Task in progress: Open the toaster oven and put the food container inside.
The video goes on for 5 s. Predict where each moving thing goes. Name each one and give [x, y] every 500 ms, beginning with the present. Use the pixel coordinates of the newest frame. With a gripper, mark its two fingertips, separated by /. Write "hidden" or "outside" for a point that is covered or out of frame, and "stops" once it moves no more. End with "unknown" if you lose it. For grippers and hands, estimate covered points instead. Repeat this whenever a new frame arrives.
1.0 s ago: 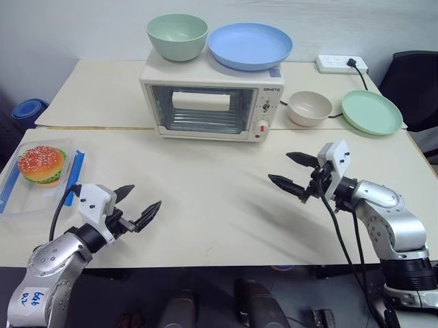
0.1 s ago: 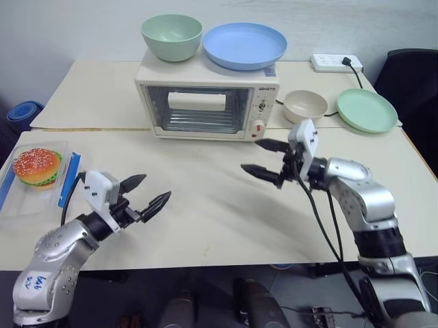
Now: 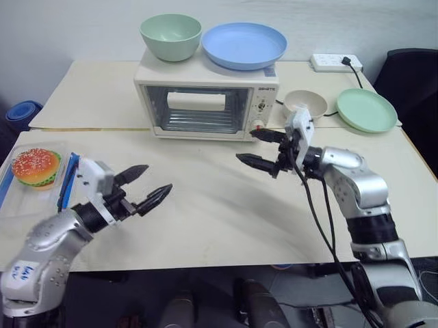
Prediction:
glass toaster oven door: [199, 112] [192, 110] [192, 110] [188, 122] [188, 136] [192, 147] [192, 159] stops
clear container with blue latches: [30, 184] [22, 187] [21, 187] [18, 188] [18, 188] [21, 187] [23, 187] [23, 187] [23, 187] [23, 187] [30, 174]
toy hamburger: [36, 167] [27, 171] [26, 170] [24, 171] hidden [25, 170] [28, 172] [28, 172] [27, 172] [27, 172] [37, 161]
left gripper: [149, 165]/[172, 184] [150, 146]/[173, 172] [136, 132]/[164, 156] [128, 103]/[151, 118] [141, 97]/[152, 102] [156, 132]/[162, 138] [164, 159]/[169, 164] [131, 172]/[144, 174] [79, 189]/[85, 193] [27, 207]/[26, 213] [28, 199]/[25, 204]
right gripper: [249, 132]/[235, 155] [235, 119]/[222, 140] [220, 104]/[205, 126] [210, 127]/[200, 152] [220, 153]/[212, 180] [250, 180]/[243, 210] [262, 150]/[255, 184] [246, 148]/[244, 182] [239, 148]/[238, 182] [232, 149]/[232, 181] [241, 148]/[239, 180]

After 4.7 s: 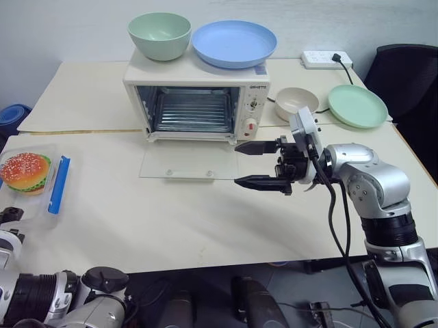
clear container with blue latches: [21, 188] [37, 165] [53, 142] [154, 140] [177, 143] [180, 143] [181, 143] [185, 140] [190, 126] [191, 112] [188, 105]
toy hamburger: [25, 172] [44, 153] [64, 133] [163, 138] [186, 141] [190, 139] [190, 139] [194, 137] [200, 125] [201, 109] [198, 100]
left gripper: [24, 211]/[21, 217] [31, 191]/[28, 195] [38, 170]/[36, 174] [132, 147]/[132, 152] [146, 136]/[145, 141] [138, 127]/[137, 131] [122, 114]/[120, 119] [131, 170]/[131, 173] [161, 148]/[161, 151] [166, 129]/[166, 131] [141, 118]/[146, 128]
right gripper: [234, 148]/[233, 180] [246, 149]/[243, 180] [257, 149]/[253, 179] [271, 155]/[262, 183] [275, 158]/[263, 185] [276, 160]/[263, 186] [248, 168]/[243, 182] [205, 173]/[204, 175] [206, 156]/[206, 158] [210, 138]/[210, 141] [222, 146]/[222, 149]

